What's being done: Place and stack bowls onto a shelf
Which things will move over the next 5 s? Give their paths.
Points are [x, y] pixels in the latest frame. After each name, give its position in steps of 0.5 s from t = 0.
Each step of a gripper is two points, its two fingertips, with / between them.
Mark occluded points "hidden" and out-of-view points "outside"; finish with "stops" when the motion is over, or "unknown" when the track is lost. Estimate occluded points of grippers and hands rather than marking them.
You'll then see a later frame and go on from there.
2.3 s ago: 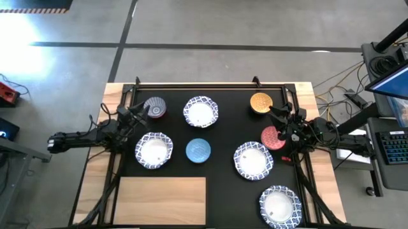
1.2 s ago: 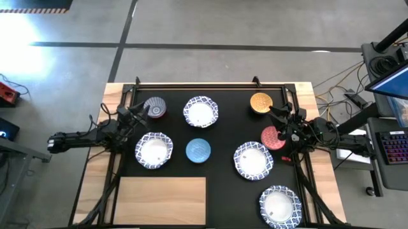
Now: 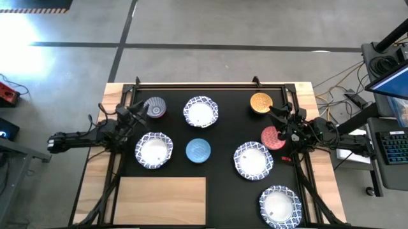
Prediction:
grey striped bowl: [155, 107] [155, 107] [155, 107] [155, 107] [155, 107] [155, 107] [154, 108] [153, 108] [154, 109] [157, 113] [153, 135]
left gripper: [143, 100]/[149, 104] [139, 96]/[144, 101] [141, 100]/[144, 107] [144, 110]/[145, 118] [147, 108]/[143, 119] [151, 106]/[145, 117] [152, 108]/[146, 117] [152, 111]/[147, 117] [153, 114]/[149, 118] [156, 118]/[153, 120] [152, 140]/[150, 142]

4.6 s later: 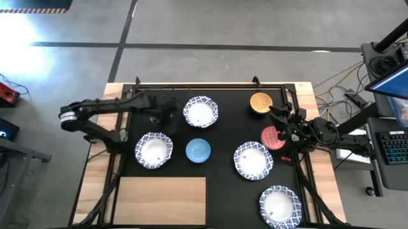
grey striped bowl: [158, 113] [152, 140] [146, 168] [142, 184] [139, 197] [138, 202] stops
left gripper: [156, 118]/[154, 121] [151, 146]/[149, 148] [146, 173]/[144, 175] [145, 189]/[142, 191] [144, 203]/[141, 206] [145, 203]/[141, 207] [147, 195]/[141, 200] [149, 186]/[141, 193] [172, 167]/[163, 174] [190, 153]/[180, 159] [192, 153]/[182, 158]

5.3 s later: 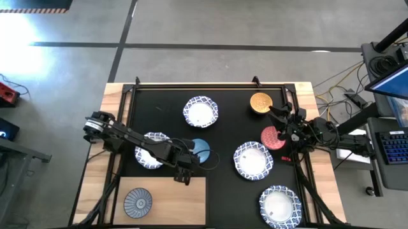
light blue bowl: [198, 151] [194, 148] [194, 146] [182, 151] [159, 172] [140, 190] [136, 199] stops
left gripper: [191, 153]/[183, 157] [187, 152]/[185, 154] [188, 150]/[186, 152] [176, 156]/[173, 158] [152, 177]/[150, 179] [133, 194]/[131, 195] [128, 203]/[126, 204] [130, 203]/[127, 204] [138, 195]/[132, 199] [146, 188]/[137, 194] [160, 174]/[153, 181]

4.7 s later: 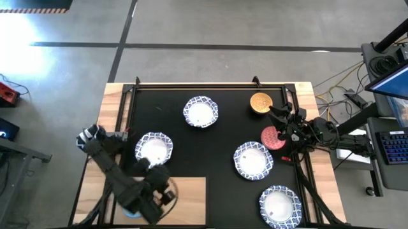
left gripper: [149, 185]/[140, 192] [167, 166]/[162, 173] [186, 148]/[184, 155] [204, 129]/[207, 136] [208, 130]/[210, 135] [208, 128]/[210, 134] [208, 129]/[210, 134] [208, 131]/[210, 137] [209, 133]/[210, 138] stops

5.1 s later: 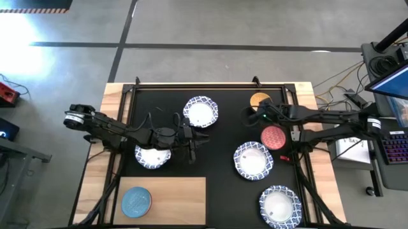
yellow patterned bowl: [261, 103] [261, 103] [261, 103] [261, 103] [261, 106] hidden [245, 117] [237, 128] [228, 145] [224, 148] [224, 149]
left gripper: [210, 135]/[210, 140] [210, 135]/[210, 140] [210, 135]/[210, 140] [210, 135]/[210, 140] [210, 135]/[210, 140] [210, 135]/[210, 140] [210, 135]/[210, 141] [210, 135]/[210, 144] [205, 149]/[205, 153] [208, 152]/[207, 156] [216, 149]/[214, 158]
right gripper: [263, 106]/[263, 116] [264, 106]/[266, 115] [265, 107]/[267, 114] [266, 108]/[268, 113] [267, 111]/[269, 113] [261, 114]/[263, 116] [251, 121]/[253, 123] [243, 132]/[245, 134] [236, 149]/[238, 151] [233, 150]/[235, 153] [233, 151]/[235, 154]

